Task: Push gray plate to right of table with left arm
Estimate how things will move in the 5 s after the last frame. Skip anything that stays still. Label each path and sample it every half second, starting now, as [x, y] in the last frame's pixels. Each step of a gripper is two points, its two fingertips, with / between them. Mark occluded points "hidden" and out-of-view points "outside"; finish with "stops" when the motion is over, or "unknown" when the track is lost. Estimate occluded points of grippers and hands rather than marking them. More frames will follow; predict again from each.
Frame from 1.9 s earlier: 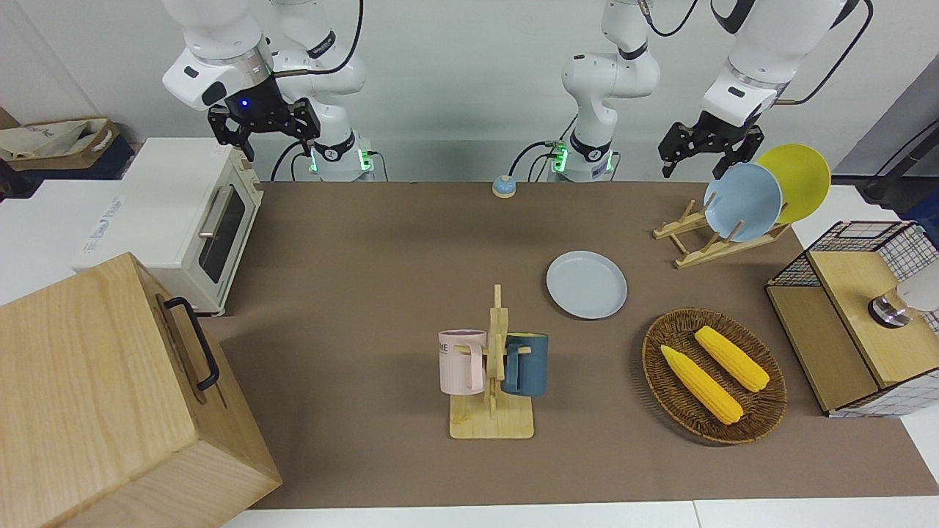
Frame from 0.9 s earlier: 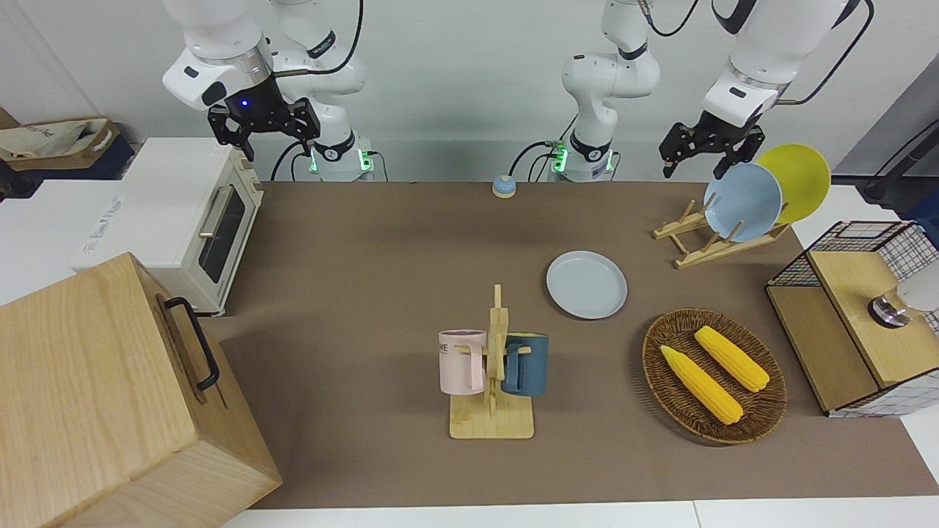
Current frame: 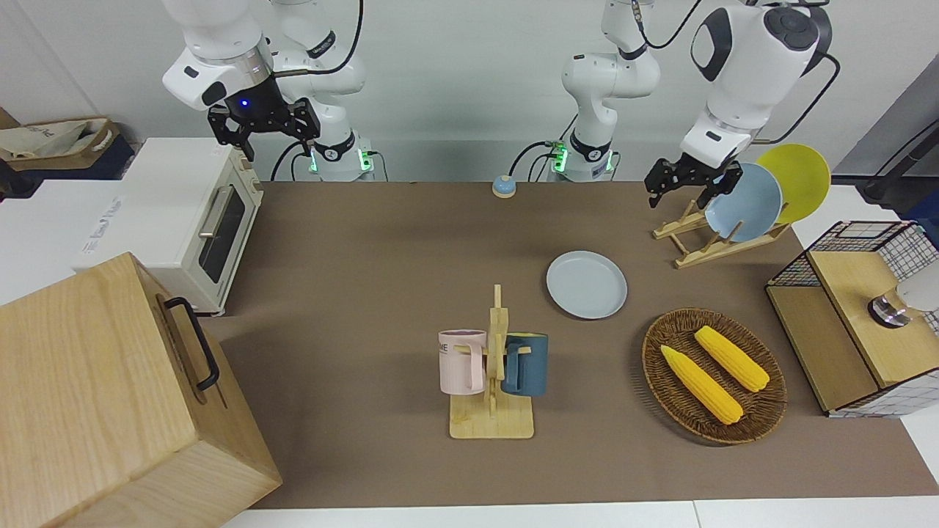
robot's left gripper: [653, 205]/[697, 205] [642, 229]/[685, 229] [632, 239]/[673, 240] [628, 246]/[669, 246] [624, 254]/[664, 255] [617, 274]/[655, 274] [612, 280]/[649, 280] [608, 280]/[644, 279] [611, 283]/[637, 282] [623, 284]/[625, 284] [622, 284]/[623, 284]

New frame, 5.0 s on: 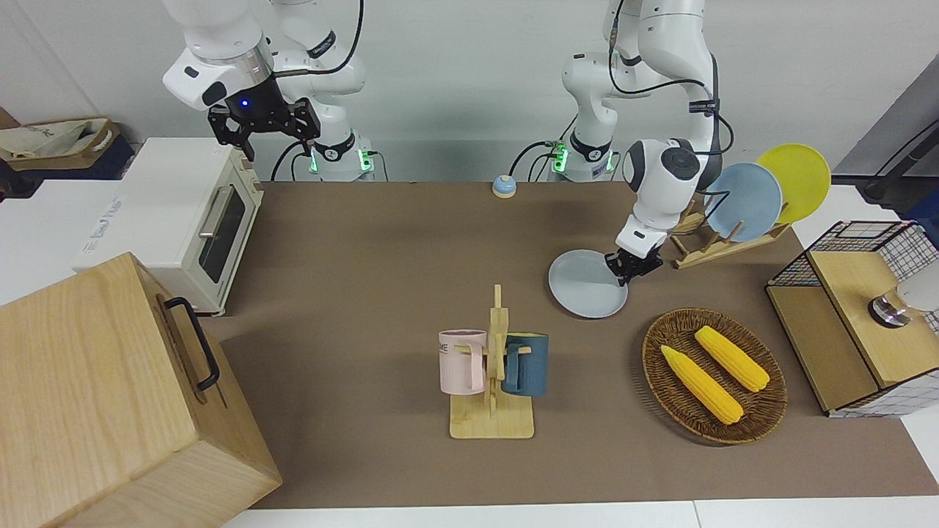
gray plate: [588, 283] [566, 283] [546, 280] [519, 275] [497, 268] [477, 265] [453, 264] [430, 263] [409, 262] [393, 260] [392, 260]
robot's left gripper: [622, 284]/[623, 284] [601, 283]/[601, 283] [579, 280]/[580, 280] [555, 274]/[556, 274] [531, 267]/[532, 267] [510, 263]/[510, 262] [488, 261]/[488, 261] [468, 259]/[468, 259] [442, 257]/[443, 257] [427, 255]/[428, 255] [426, 256]/[428, 256]

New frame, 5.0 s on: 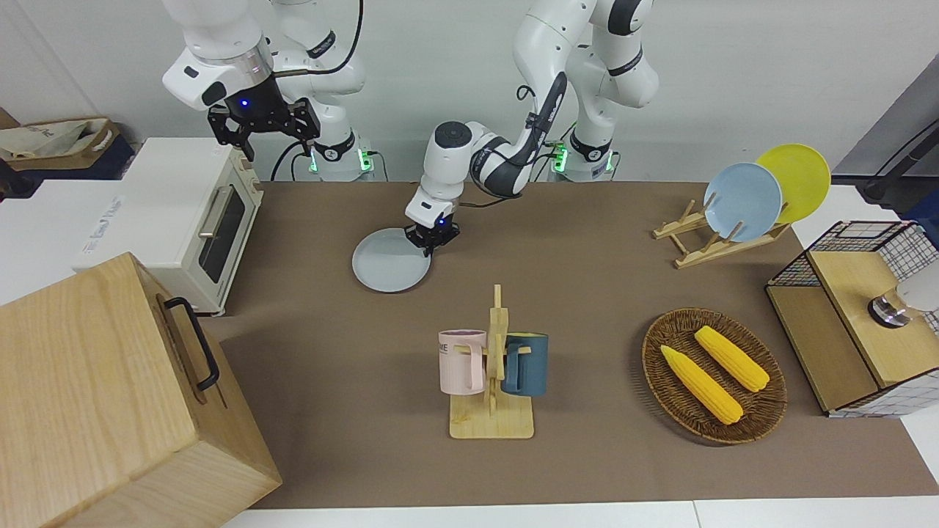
robot's left gripper: [426, 256]/[428, 256] [416, 256]/[439, 254] [410, 255]/[444, 251] [417, 250]/[452, 248] [438, 244]/[475, 242] [470, 234]/[508, 232] [508, 217]/[548, 217] [547, 204]/[588, 205] [591, 187]/[634, 191] [638, 171]/[682, 176] [661, 159]/[705, 163]

